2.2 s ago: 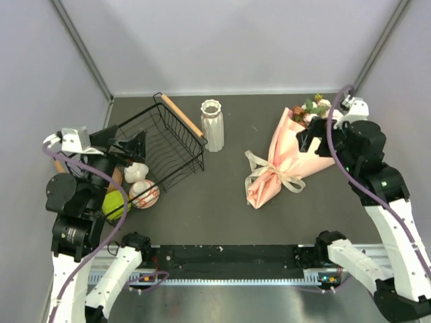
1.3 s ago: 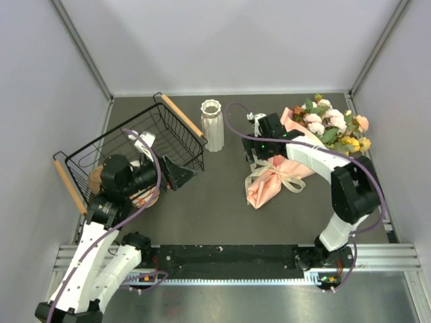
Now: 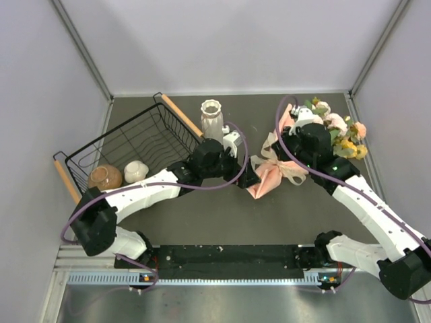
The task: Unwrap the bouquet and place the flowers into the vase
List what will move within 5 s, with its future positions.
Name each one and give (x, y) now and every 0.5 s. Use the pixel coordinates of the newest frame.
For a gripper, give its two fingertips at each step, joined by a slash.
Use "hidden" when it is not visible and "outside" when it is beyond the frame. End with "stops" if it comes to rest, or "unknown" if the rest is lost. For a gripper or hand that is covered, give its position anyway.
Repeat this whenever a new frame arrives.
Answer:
pink wrapping paper: (289, 151) (288, 157) (287, 160) stops
cream ribbon: (277, 163) (276, 171) (278, 173) (282, 174) (276, 188) (276, 189) (281, 196) stops
pale pink rose stem: (304, 138) (302, 141) (300, 144) stops
robot's left gripper: (246, 173)/(260, 180) (253, 187)/(257, 188) (253, 192)/(255, 193) (252, 193)/(256, 194) (250, 182)/(259, 186) (246, 178)/(256, 184) (251, 175)/(261, 181) (253, 180)/(262, 184) (251, 189)/(259, 192) (252, 192)/(260, 195) (251, 193)/(258, 195)
robot's right gripper: (272, 145)/(272, 145) (272, 143)/(272, 143) (297, 125)/(297, 125) (299, 135)/(299, 135) (264, 174)/(270, 173) (263, 176)/(282, 176) (271, 181)/(289, 184) (275, 168)/(283, 172) (275, 172)/(281, 175) (275, 172)/(275, 172) (282, 160)/(282, 160)

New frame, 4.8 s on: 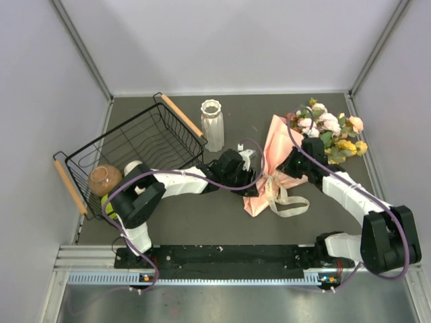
cream ribbon: (282, 196) (281, 187) (305, 162) (331, 164) (312, 183) (308, 196) (305, 198) (304, 198) (304, 198) (304, 198) (296, 196)
robot's left gripper: (251, 193)/(258, 195) (251, 193)/(258, 196) (251, 194)/(258, 196) (251, 194)/(258, 197) (248, 194)/(258, 198) (249, 184)/(261, 190) (260, 177)/(271, 183) (260, 176)/(271, 183) (264, 176)/(273, 182) (269, 174)/(269, 174) (234, 143)/(234, 143)
robot's right gripper: (278, 168)/(278, 168) (294, 139)/(295, 139) (375, 79)/(375, 79) outside (400, 139)/(400, 139) (353, 187)/(353, 187) (341, 177)/(354, 200) (323, 173)/(336, 194) (313, 174)/(326, 192) (307, 174)/(321, 191) (282, 182)/(299, 191)

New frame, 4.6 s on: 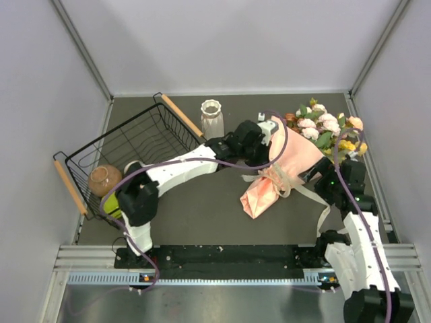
cream ribbon: (304, 198) (293, 195) (286, 194) (286, 194) (286, 194) (286, 194) (286, 194) (286, 194) (285, 194) (282, 193) (277, 190)
robot's left gripper: (269, 166)/(269, 166) (214, 148)/(214, 149) (216, 170)/(228, 176) (248, 176)/(257, 181) (249, 175)/(260, 180) (262, 170)/(268, 175) (266, 168)/(271, 174) (263, 170)/(268, 177) (262, 170)/(268, 177) (262, 168)/(262, 168) (256, 160)/(256, 160)
robot's right gripper: (300, 175)/(315, 190) (282, 181)/(295, 188) (270, 179)/(276, 180) (269, 179)/(277, 178) (272, 179)/(272, 179) (274, 178)/(275, 178) (273, 179)/(274, 179) (275, 181)/(275, 181) (275, 181)/(275, 181) (279, 186)/(279, 186) (293, 194)/(294, 194)

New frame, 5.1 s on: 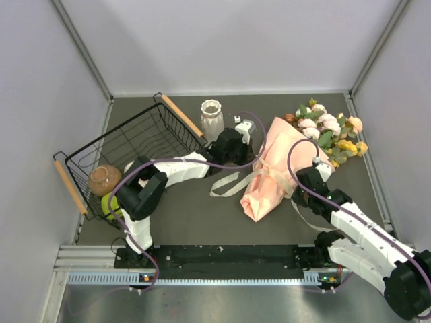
cream ribbon: (275, 189) (275, 189) (284, 184) (325, 163) (360, 178) (366, 204) (337, 204) (332, 207) (329, 209) (329, 210) (333, 212)
robot's left gripper: (255, 158)/(255, 158) (249, 160)/(258, 164) (271, 188)/(272, 189) (259, 191)/(259, 192) (258, 191)/(259, 191) (258, 191)/(259, 192) (257, 191)/(258, 192) (257, 191)/(260, 192) (256, 178)/(270, 187) (247, 174)/(263, 181) (250, 179)/(261, 183)
robot's right gripper: (295, 195)/(295, 195) (293, 187)/(293, 187) (295, 167)/(295, 167) (352, 117)/(352, 117) outside outside (397, 159)/(397, 159) (378, 176)/(378, 177) (371, 180)/(385, 197) (323, 167)/(343, 178) (298, 200)/(302, 204)

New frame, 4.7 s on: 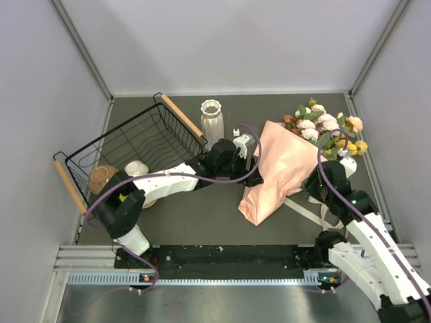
pink wrapping paper: (283, 170) (283, 170) (283, 170) (283, 170) (284, 171) (285, 173) (284, 172) (284, 172) (286, 177) (286, 186) (288, 190)
cream ribbon: (330, 211) (336, 213) (342, 215) (348, 213) (351, 213) (351, 213) (351, 213) (351, 213) (353, 213) (364, 212) (364, 212)
robot's left gripper: (249, 175)/(262, 181) (252, 180)/(260, 184) (253, 181)/(260, 184) (253, 185)/(262, 189) (277, 197)/(285, 204) (286, 221)/(294, 235) (260, 193)/(269, 205) (275, 196)/(283, 201) (265, 208)/(274, 217) (242, 178)/(254, 187) (230, 180)/(242, 188)
robot's right gripper: (305, 183)/(314, 189) (293, 206)/(294, 207) (305, 195)/(306, 197) (342, 198)/(343, 203) (352, 157)/(360, 170) (311, 150)/(322, 158) (286, 162)/(300, 167) (288, 151)/(302, 155) (292, 186)/(301, 191) (297, 204)/(304, 210) (277, 178)/(279, 179)

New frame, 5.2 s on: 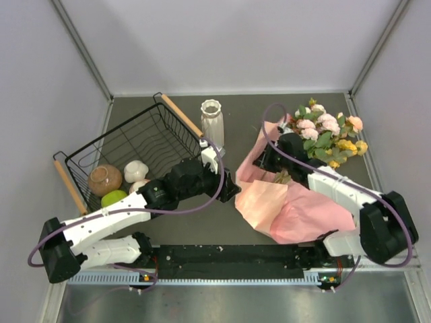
pink wrapping paper: (289, 192) (285, 186) (282, 184) (278, 184) (273, 187) stops
pale pink rose stem: (298, 146) (298, 146) (298, 146) (298, 146) (298, 146) (298, 146) (298, 146) (296, 145) (293, 142) (284, 128) (259, 138)
robot's left gripper: (228, 181)/(240, 189) (222, 182)/(235, 189) (223, 182)/(239, 191) (221, 172)/(237, 182) (204, 154)/(223, 163) (213, 163)/(231, 172) (218, 174)/(234, 183) (219, 174)/(234, 183) (217, 173)/(233, 183) (222, 164)/(237, 173) (245, 146)/(254, 152)
robot's right gripper: (254, 163)/(257, 164) (233, 149)/(237, 150) (260, 151)/(269, 153) (248, 202)/(256, 201) (227, 229)/(235, 228) (271, 175)/(281, 181) (281, 175)/(287, 179) (279, 166)/(284, 169) (279, 164)/(280, 164) (277, 151)/(277, 151) (257, 173)/(257, 173)

